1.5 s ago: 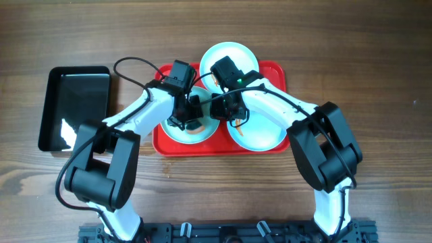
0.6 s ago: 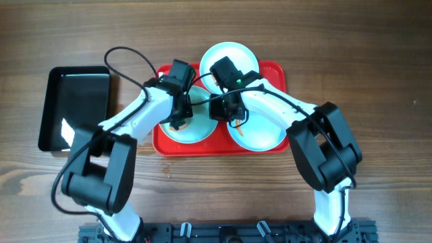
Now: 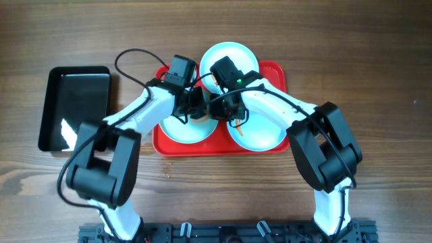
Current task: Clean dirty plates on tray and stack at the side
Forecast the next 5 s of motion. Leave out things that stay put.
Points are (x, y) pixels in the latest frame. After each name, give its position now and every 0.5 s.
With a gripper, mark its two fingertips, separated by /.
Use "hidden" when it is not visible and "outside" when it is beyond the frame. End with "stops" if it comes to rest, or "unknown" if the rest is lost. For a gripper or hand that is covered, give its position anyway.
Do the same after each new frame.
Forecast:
orange and green sponge: (200, 114) (196, 120) (192, 126) (189, 129) (186, 120) (184, 112) (186, 118) (188, 125) (190, 123) (192, 120) (185, 121)
robot's left gripper: (199, 104)/(199, 104) (184, 105)/(184, 105) (178, 125)/(178, 125) (188, 123)/(188, 123) (166, 113)/(167, 113) (175, 99)/(175, 99) (201, 108)/(201, 108) (179, 120)/(179, 120) (174, 125)/(174, 125) (190, 108)/(190, 108) (172, 120)/(172, 120)

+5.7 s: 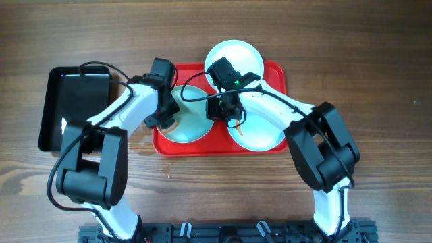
light blue plate: (186, 114) (187, 117) (190, 120) (190, 115) (190, 115) (188, 114) (190, 113) (192, 111) (203, 101) (209, 85) (205, 75)
orange and green sponge: (168, 125) (172, 130) (180, 138) (192, 116) (203, 119) (184, 123) (178, 126) (172, 130) (166, 131) (162, 130) (161, 130)
robot's left gripper: (161, 118)/(161, 118) (167, 122)/(167, 122) (176, 129)/(176, 129) (187, 104)/(187, 104) (202, 109)/(202, 109) (176, 113)/(176, 113) (161, 115)/(161, 115) (170, 118)/(170, 117) (159, 120)/(159, 120) stops
robot's right gripper: (213, 117)/(213, 118) (215, 117)/(215, 117) (217, 116)/(217, 116) (217, 115)/(217, 115) (217, 115)/(217, 115) (216, 116)/(216, 116) (212, 116)/(213, 116) (215, 114)/(215, 114) (238, 93)/(238, 93) (233, 80)/(233, 79) (227, 74)/(227, 73)

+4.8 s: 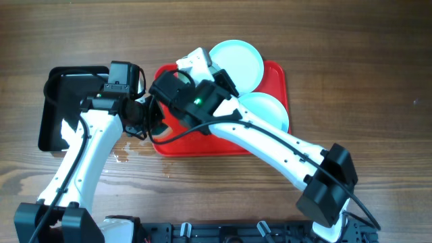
light blue plate: (203, 78) (207, 72) (202, 73) (204, 72) (255, 58) (333, 66) (348, 79) (347, 91) stops
robot's right gripper: (227, 76)/(227, 76) (230, 68)/(230, 68) (218, 68)/(218, 68) (221, 70)/(221, 69) (282, 64)/(282, 64) (367, 81)/(368, 81) (364, 107)/(371, 116) (315, 72)/(324, 89) (250, 80)/(270, 85) (254, 72)/(269, 75) (262, 72)/(264, 72)

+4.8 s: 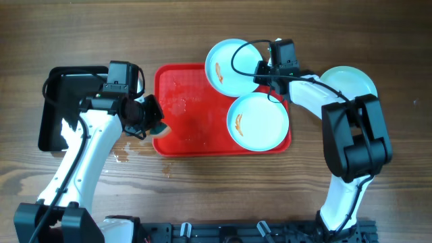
light blue plate: (234, 68) (234, 67) (208, 89) (187, 109) (186, 122) stops
orange and green sponge: (161, 129) (161, 129) (161, 126) (161, 124) (166, 123) (184, 129) (193, 131) (187, 133) (182, 134) stops
robot's left gripper: (156, 119)/(157, 119) (156, 119)/(157, 119) (157, 112)/(157, 112) (157, 112)/(157, 111) (163, 110)/(163, 110) (184, 118)/(184, 118) (193, 120)/(193, 120) (180, 124)/(181, 124) (172, 125)/(182, 124) (172, 121)/(183, 120) (175, 123)/(184, 122)
robot's right gripper: (259, 71)/(265, 73) (260, 72)/(261, 72) (235, 83)/(236, 83) (215, 109)/(215, 109) (215, 121)/(216, 121) (216, 121)/(216, 121) (216, 122)/(216, 122) (215, 122)/(218, 122) stops

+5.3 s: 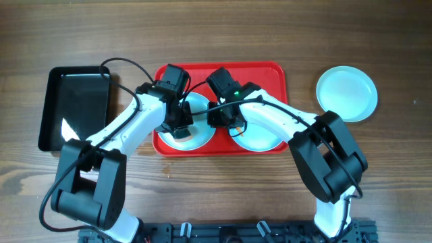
orange and green sponge: (182, 135) (188, 134) (192, 134) (182, 135) (177, 133) (172, 131) (179, 128) (195, 126) (182, 130) (170, 133) (194, 128)
robot's left gripper: (178, 123)/(182, 123) (185, 125)/(185, 125) (191, 123)/(191, 123) (193, 118)/(193, 118) (187, 127)/(187, 127) (160, 123)/(160, 123) (164, 118)/(164, 118) (191, 115)/(192, 115) (173, 123)/(173, 123) (162, 123)/(162, 123) (192, 116)/(192, 116)

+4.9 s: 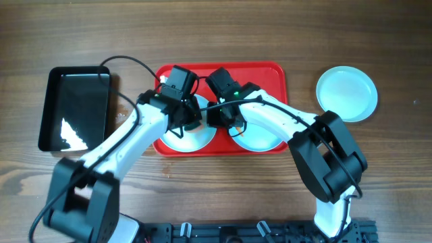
light blue plate: (188, 123) (188, 124) (186, 123) (190, 110) (216, 78) (241, 49) (241, 42) (246, 42) (264, 45) (325, 58) (357, 80)
orange and green sponge: (194, 126) (194, 138) (167, 138) (172, 127) (176, 134) (175, 133) stops
robot's left gripper: (189, 114)/(189, 114) (185, 129)/(186, 129) (158, 129)/(158, 129) (167, 115)/(167, 115) (172, 122)/(172, 122) (170, 120)/(170, 120) stops
robot's right gripper: (216, 123)/(216, 123) (216, 123)/(216, 123) (215, 123)/(215, 123) (217, 110)/(217, 110) (246, 62)/(246, 62) (263, 41)/(263, 41) (262, 32)/(262, 31) (264, 35)/(264, 35) (287, 52)/(287, 52) (379, 79)/(380, 79) (380, 100)/(381, 100)

